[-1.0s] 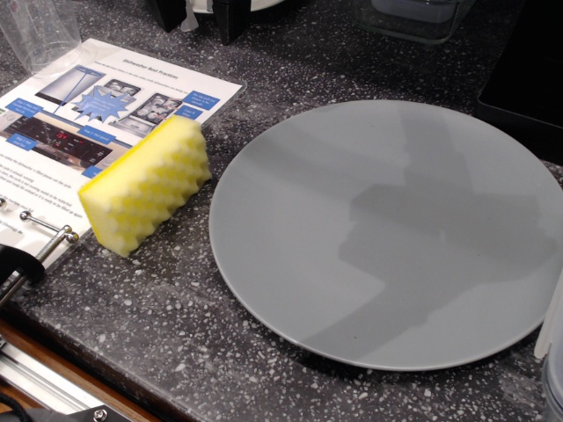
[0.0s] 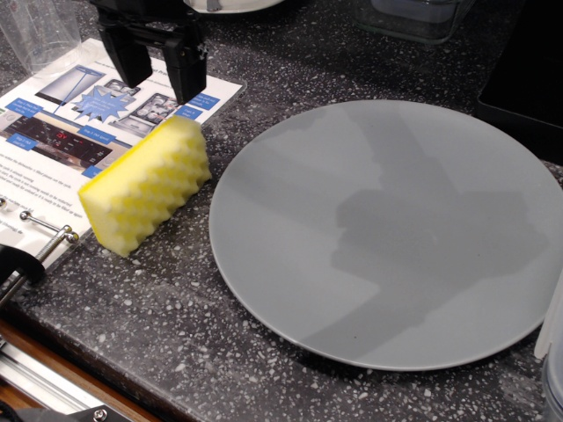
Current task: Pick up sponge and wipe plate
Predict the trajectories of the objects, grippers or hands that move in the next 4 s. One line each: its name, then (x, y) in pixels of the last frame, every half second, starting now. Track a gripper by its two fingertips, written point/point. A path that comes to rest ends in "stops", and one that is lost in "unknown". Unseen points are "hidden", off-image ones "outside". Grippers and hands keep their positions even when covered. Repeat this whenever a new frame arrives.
yellow sponge: (145, 186) (143, 186) (142, 187) (150, 179) (165, 166) (232, 134) (278, 195) (345, 217) (412, 239)
black robot gripper: (134, 87)/(181, 103) (128, 102)/(175, 117) (134, 135)/(174, 148) (154, 135)/(180, 143) (178, 121)/(189, 127) (249, 91)/(261, 96) (295, 157)/(307, 163) (356, 175)/(374, 180) (417, 193)/(441, 197)

